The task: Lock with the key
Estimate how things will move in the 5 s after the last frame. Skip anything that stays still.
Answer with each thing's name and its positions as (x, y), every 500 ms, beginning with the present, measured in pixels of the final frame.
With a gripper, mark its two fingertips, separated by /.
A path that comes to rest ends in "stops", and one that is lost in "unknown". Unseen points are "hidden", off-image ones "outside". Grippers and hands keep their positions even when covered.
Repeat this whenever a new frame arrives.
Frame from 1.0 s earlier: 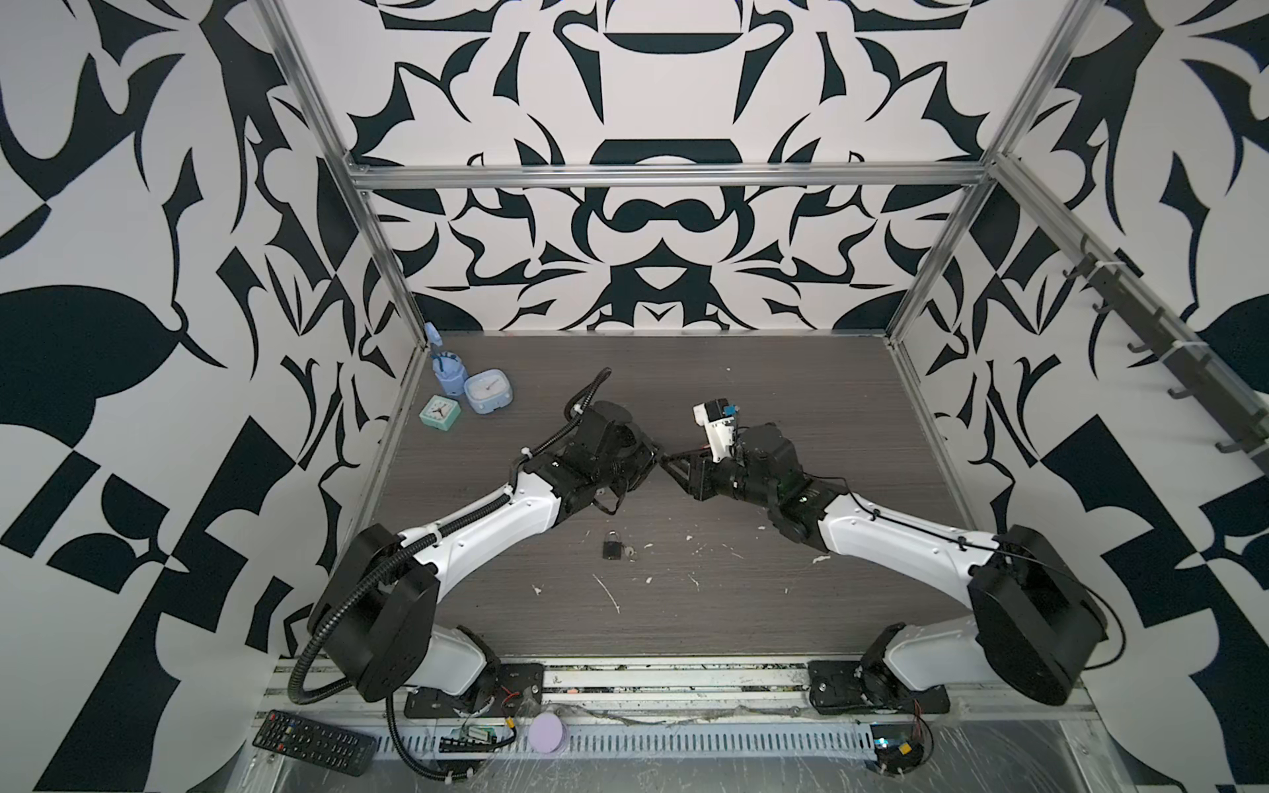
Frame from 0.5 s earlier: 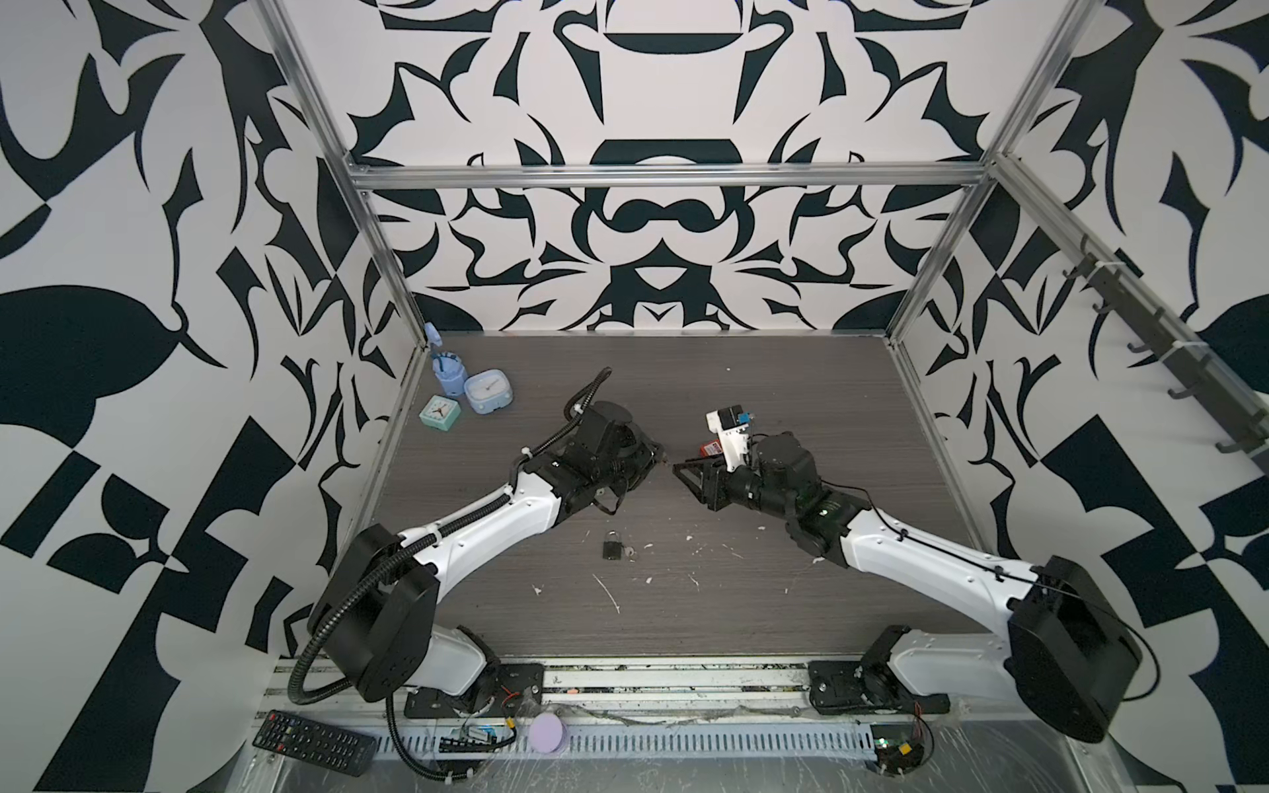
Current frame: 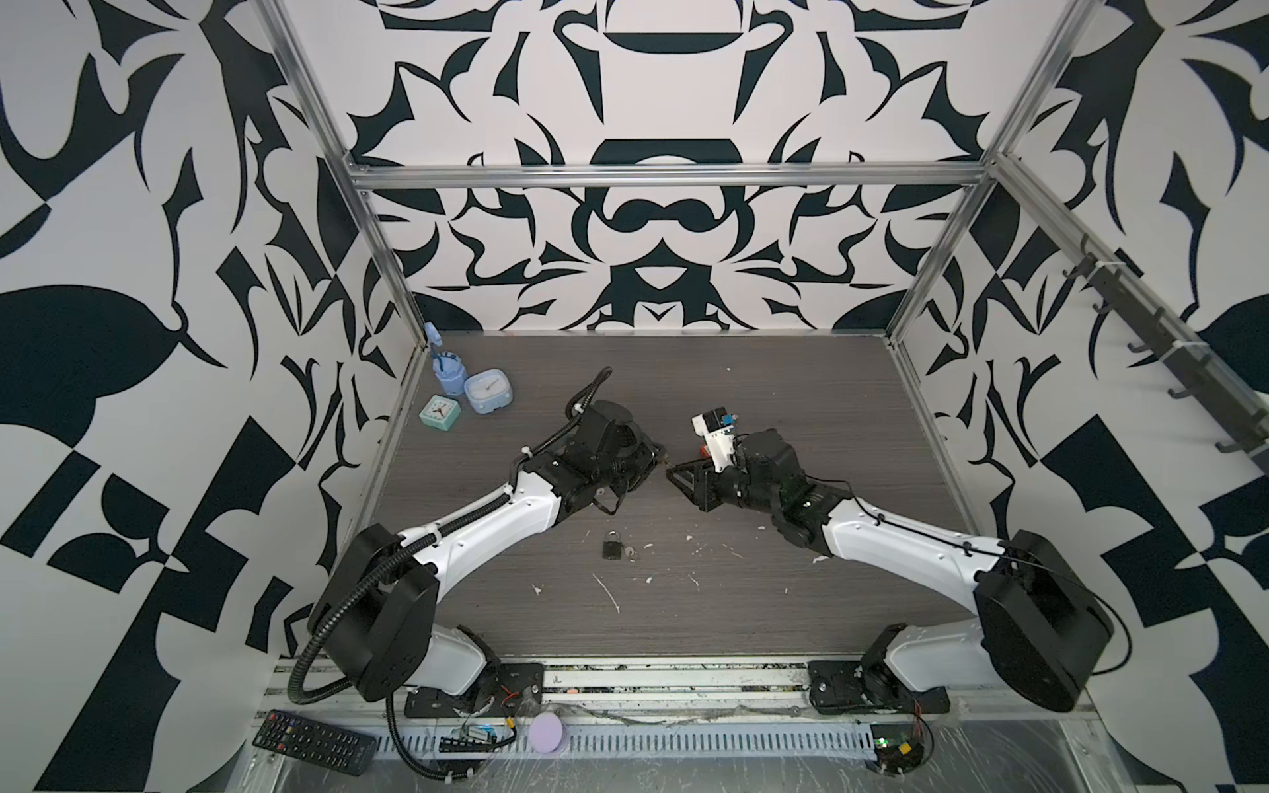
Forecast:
small brass padlock: (658, 454) (658, 454) hidden hidden hidden hidden hidden hidden hidden hidden (686, 599)
robot's left gripper: (657, 458)/(663, 450) (656, 460)/(663, 452) (656, 461)/(663, 453) (645, 450)/(651, 442) (626, 424)/(633, 416) (676, 524)/(687, 525) (687, 592)/(697, 598) (686, 595)/(697, 600) (681, 594)/(694, 601) (673, 585)/(694, 595) (607, 464)/(657, 470)
robot's right gripper: (667, 473)/(676, 470) (664, 469)/(669, 467) (666, 468)/(667, 468) (668, 471)/(668, 471) (692, 485)/(692, 484) (734, 500)/(734, 500) (752, 537)/(752, 537) (753, 539)/(753, 539) (753, 542)/(753, 542) (751, 545)/(751, 545) (733, 579)/(733, 579)

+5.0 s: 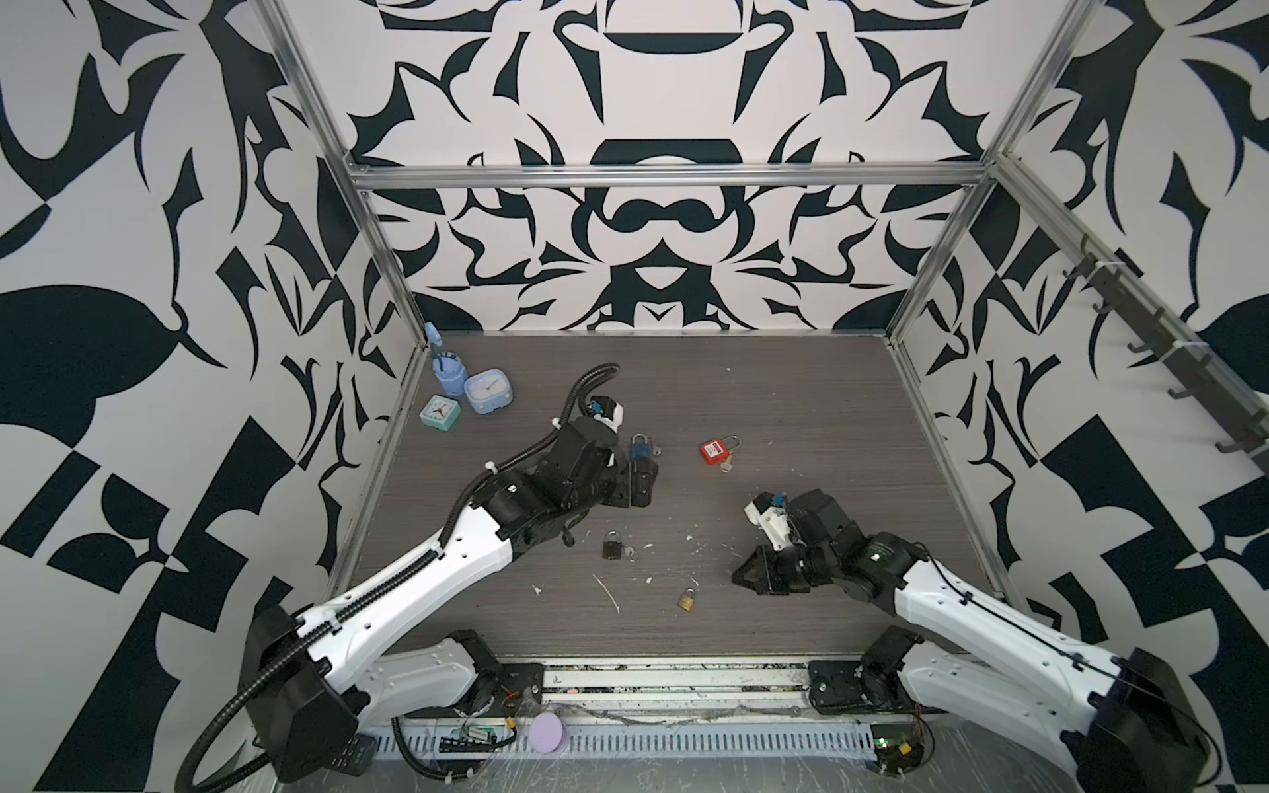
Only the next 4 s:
robot's left gripper: (607, 464)/(657, 470) (590, 462)/(639, 465) (586, 460)/(634, 462) (585, 459)/(633, 461) (568, 453)/(621, 453) (440, 424)/(498, 403) (438, 487)/(490, 469) (483, 454)/(532, 453) (488, 448)/(536, 449)
robot's right gripper: (733, 579)/(733, 579) (716, 602)/(716, 602) (703, 602)/(703, 602) (695, 601)/(703, 601) (691, 549)/(717, 542) (793, 406)/(853, 409) (859, 483)/(914, 503) (815, 457)/(866, 462) (806, 456)/(856, 459)

